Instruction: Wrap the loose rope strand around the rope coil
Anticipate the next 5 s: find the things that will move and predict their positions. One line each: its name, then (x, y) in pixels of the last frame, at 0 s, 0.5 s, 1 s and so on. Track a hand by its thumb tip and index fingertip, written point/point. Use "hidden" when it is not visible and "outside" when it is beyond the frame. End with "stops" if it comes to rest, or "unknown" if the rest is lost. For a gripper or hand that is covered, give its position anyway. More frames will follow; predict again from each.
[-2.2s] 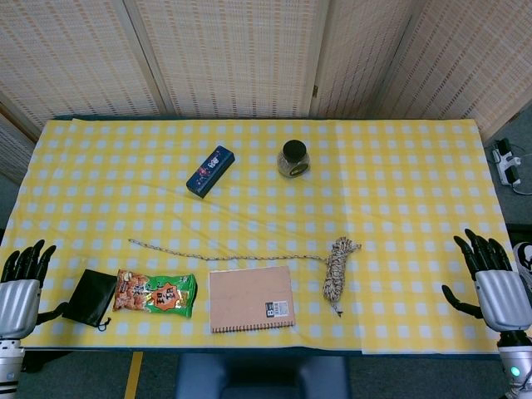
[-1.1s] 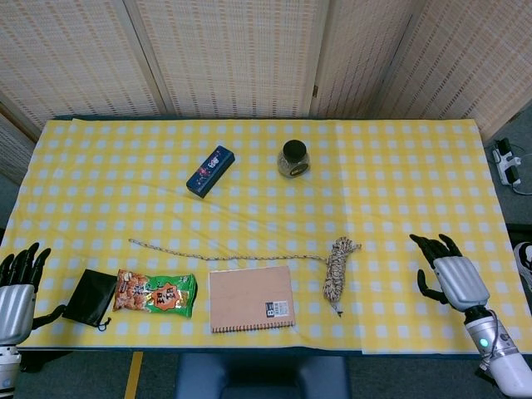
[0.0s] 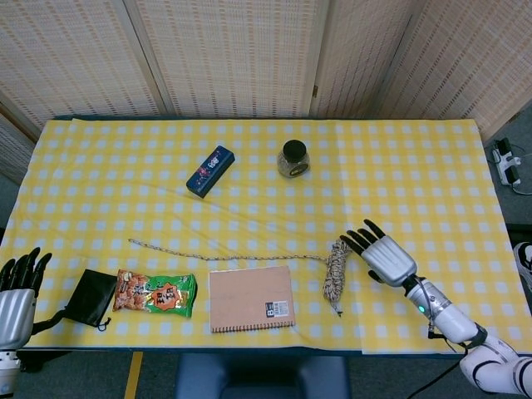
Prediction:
braided rope coil: (331, 267) (331, 267) (331, 268) (332, 269) (334, 268) (340, 263) (350, 253) (347, 250) (342, 248) stops
left hand: (65, 311)/(51, 254) (63, 314)/(47, 256) (61, 316)/(47, 258) (62, 315)/(48, 259) (65, 313)/(52, 256) (73, 307)/(72, 243) (110, 276)/(116, 236) (146, 259)/(151, 238) (170, 253)/(172, 243) (175, 255)/(177, 248) (178, 256)/(180, 249)
right hand: (369, 273)/(341, 237) (352, 270)/(327, 248) (343, 268)/(323, 254) (341, 268)/(324, 255) (344, 266)/(329, 253) (352, 265)/(338, 249) (362, 258)/(353, 240) (360, 255)/(352, 236) (355, 254)/(349, 234) stops

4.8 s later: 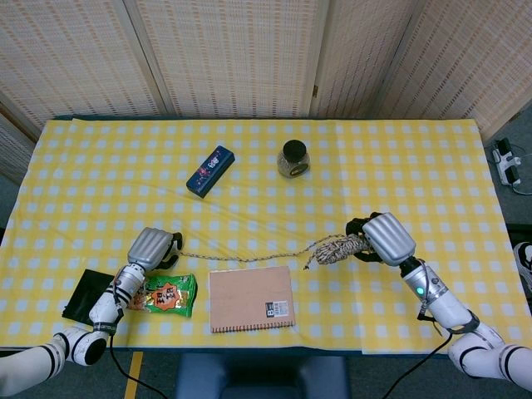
braided rope coil: (342, 247) (343, 247) (344, 247) (341, 247) (313, 256) (272, 263) (257, 255) (265, 230) (284, 203) (306, 199) (310, 207)
left hand: (177, 256)/(180, 249) (178, 255)/(180, 250) (180, 254)/(181, 250) (177, 246)/(178, 242) (174, 223)/(176, 218) (213, 219)/(215, 214) (244, 237)/(247, 233) (233, 252)/(236, 247) (202, 252)/(204, 248) (175, 242)/(176, 238) (159, 222)/(160, 218)
right hand: (353, 253)/(347, 234) (355, 253)/(349, 234) (356, 253)/(350, 234) (352, 254)/(347, 234) (326, 263)/(320, 243) (283, 270)/(277, 249) (257, 262)/(257, 241) (258, 238)/(264, 214) (279, 213)/(291, 188) (297, 208)/(313, 183) (303, 216)/(316, 191)

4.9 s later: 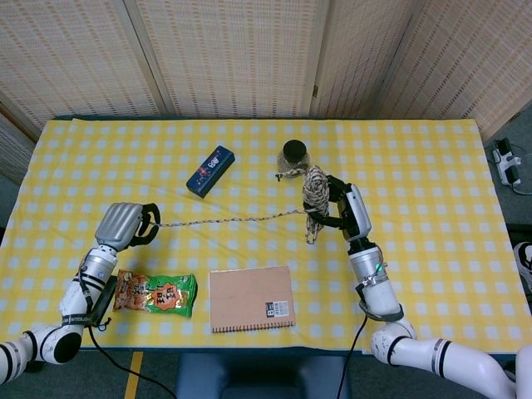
braided rope coil: (314, 200) (291, 234) (259, 252) (243, 261) (250, 233) (273, 205) (295, 198) (295, 205) (270, 234) (250, 260) (241, 269)
left hand: (157, 226)/(158, 222) (167, 208)/(170, 204) (209, 208)/(211, 204) (239, 218)/(242, 214) (238, 230)/(242, 225) (208, 239)/(210, 235) (171, 228)/(173, 224) (166, 222)/(167, 218) (185, 222)/(187, 218) (204, 222)/(206, 218) (221, 223)/(223, 219)
right hand: (305, 209)/(322, 184) (293, 247)/(292, 219) (268, 264)/(263, 240) (251, 272)/(247, 249) (250, 245)/(255, 221) (267, 214)/(281, 194) (287, 207)/(304, 186) (290, 215)/(303, 193) (273, 245)/(276, 221) (258, 271)/(254, 247) (248, 278)/(247, 257)

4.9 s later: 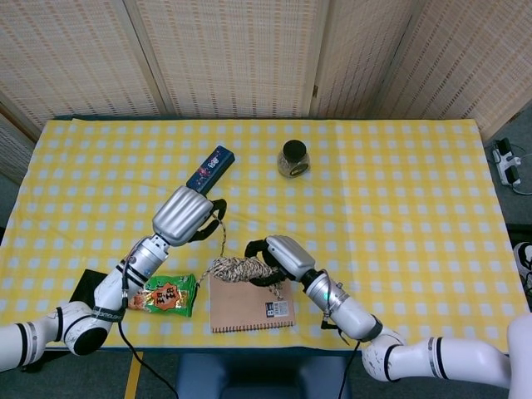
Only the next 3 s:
braided rope coil: (241, 270) (242, 263) (240, 244) (246, 224) (258, 212) (264, 214) (277, 213)
left hand: (218, 221)/(220, 217) (231, 231)/(235, 226) (230, 236)/(233, 231) (212, 233)/(215, 229) (200, 230)/(202, 226) (195, 229)/(196, 225) (183, 233)/(191, 217)
right hand: (250, 280)/(248, 259) (240, 271)/(242, 250) (235, 252)/(242, 232) (240, 232)/(252, 212) (251, 220)/(265, 198) (257, 221)/(269, 199) (273, 219)/(282, 196)

